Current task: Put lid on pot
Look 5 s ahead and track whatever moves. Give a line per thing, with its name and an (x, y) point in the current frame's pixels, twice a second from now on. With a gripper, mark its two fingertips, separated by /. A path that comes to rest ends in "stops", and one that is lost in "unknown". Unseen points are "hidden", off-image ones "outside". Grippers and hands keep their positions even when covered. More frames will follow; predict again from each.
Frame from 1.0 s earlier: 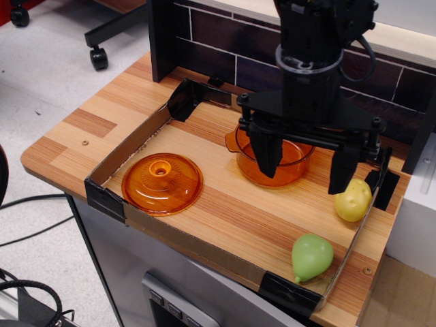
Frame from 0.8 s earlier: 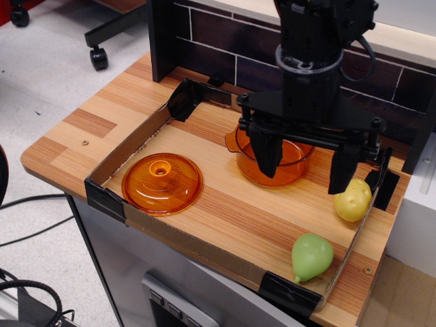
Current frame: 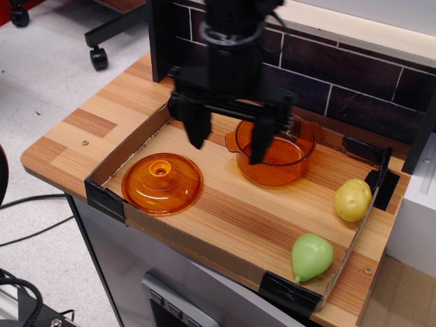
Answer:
orange transparent lid: (162, 184) (162, 184) (162, 184) (162, 184) (162, 184) (167, 185) (161, 172) (190, 146) (242, 146) (265, 145) (280, 140)
black robot gripper: (198, 149)/(254, 164) (168, 153)/(216, 172) (144, 164)/(186, 183) (142, 167)/(183, 184) (139, 172)/(179, 190) (149, 177)/(171, 187) (144, 163)/(165, 172) (173, 137)/(197, 144) (226, 138)/(252, 144) (251, 139)/(277, 145) (266, 135)/(292, 141)

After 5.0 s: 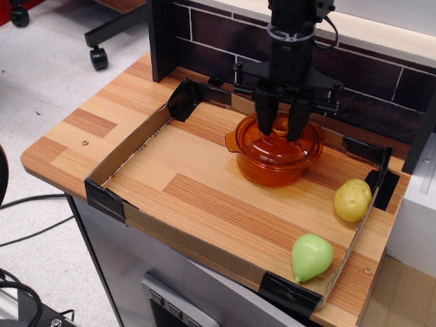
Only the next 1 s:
orange transparent lid: (280, 140) (275, 137) (271, 136)
black robot gripper: (266, 135)/(292, 141) (260, 131)/(287, 137) (253, 126)/(286, 134)

